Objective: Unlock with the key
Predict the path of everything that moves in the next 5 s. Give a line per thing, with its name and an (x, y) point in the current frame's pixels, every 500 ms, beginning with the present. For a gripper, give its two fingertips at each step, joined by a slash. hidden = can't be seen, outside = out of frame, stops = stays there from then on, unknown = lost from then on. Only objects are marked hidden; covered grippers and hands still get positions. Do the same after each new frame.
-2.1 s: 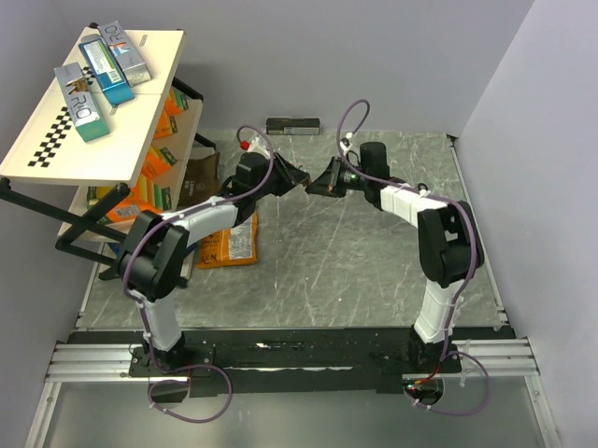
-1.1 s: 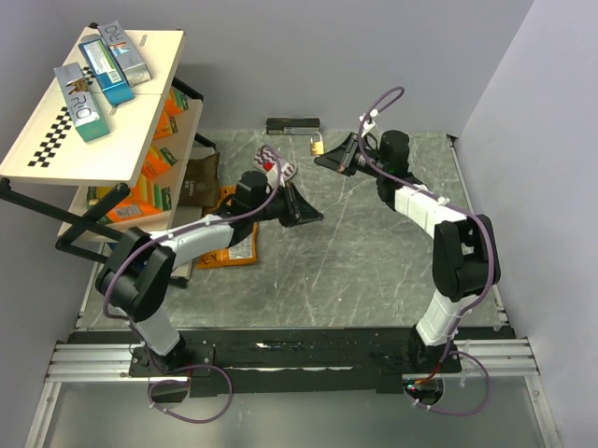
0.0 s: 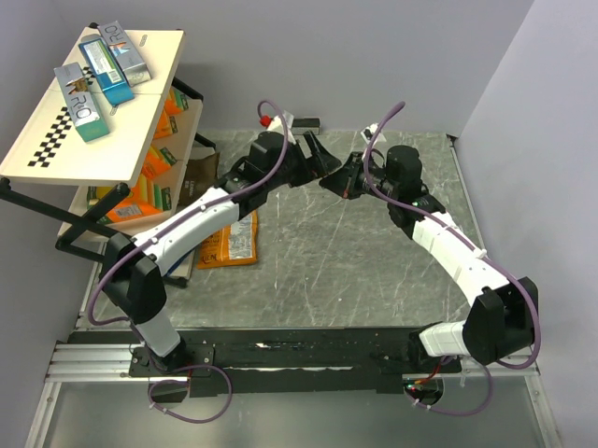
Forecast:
small silver key: hidden hidden hidden hidden hidden hidden hidden hidden hidden (330, 186) (318, 216)
robot's left gripper: (315, 171)/(339, 162) (324, 175)/(334, 171) (326, 175)/(335, 171) (327, 172)/(334, 168) (330, 170)/(338, 165) (338, 169)/(347, 165) (341, 168)/(349, 164) (339, 161)/(346, 157) (336, 159)/(343, 154) (328, 173)/(336, 167) (326, 212)/(329, 211)
robot's right gripper: (321, 181)/(321, 181) (321, 185)/(321, 185) (322, 184)/(322, 184) (323, 180)/(323, 180) (326, 177)/(326, 177) (333, 173)/(333, 173) (335, 172)/(335, 172) (329, 166)/(329, 166) (328, 165)/(328, 165) (343, 178)/(351, 173) (340, 170)/(346, 160)

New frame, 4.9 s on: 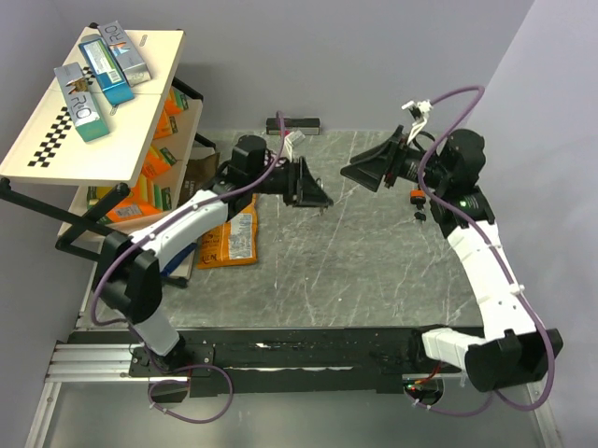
brass padlock: (321, 194) (309, 215) (306, 218) (306, 215) (306, 210) (306, 205) (309, 227) (312, 245) stops
small silver key: (321, 211) (305, 234) (301, 236) (301, 232) (302, 226) (303, 220) (307, 238) (310, 253) stops
robot's left gripper: (328, 204)/(332, 202) (317, 228)/(315, 228) (315, 229)/(311, 229) (315, 229)/(311, 229) (316, 230)/(312, 230) (315, 211)/(318, 211) (310, 242)/(320, 242) (309, 247)/(320, 247) (308, 246)/(328, 246) (288, 245)/(314, 250) (266, 211)/(293, 213)
robot's right gripper: (341, 169)/(350, 159) (322, 189)/(322, 178) (306, 200)/(301, 189) (305, 200)/(301, 194) (303, 202)/(302, 200) (306, 188)/(306, 188) (314, 223)/(314, 223) (315, 229)/(315, 229) (317, 235)/(317, 235) (314, 237)/(323, 235) (316, 227)/(332, 225)

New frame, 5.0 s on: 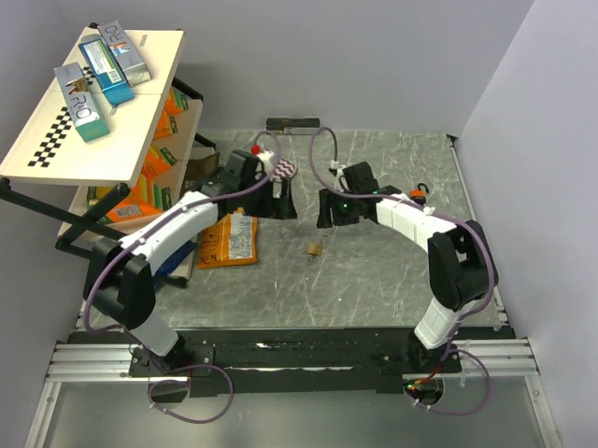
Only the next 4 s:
brass padlock: (316, 247) (316, 247) (316, 247) (316, 247) (349, 234) (376, 216) (385, 206) stops
small silver key: (312, 257) (312, 257) (315, 257) (316, 257) (349, 243) (377, 224) (386, 215) stops
robot's left gripper: (269, 213)/(295, 215) (257, 210)/(283, 207) (256, 210)/(282, 207) (253, 210)/(279, 206) (253, 210)/(279, 207) (247, 200)/(274, 196) (248, 197)/(274, 193) (243, 194)/(270, 188) (225, 174)/(253, 169)
robot's right gripper: (318, 226)/(333, 224) (302, 248)/(319, 247) (304, 245)/(320, 244) (307, 251)/(323, 248) (326, 242)/(336, 239) (374, 216)/(383, 214) (378, 208)/(390, 204) (373, 203)/(393, 199) (376, 180)/(400, 178)

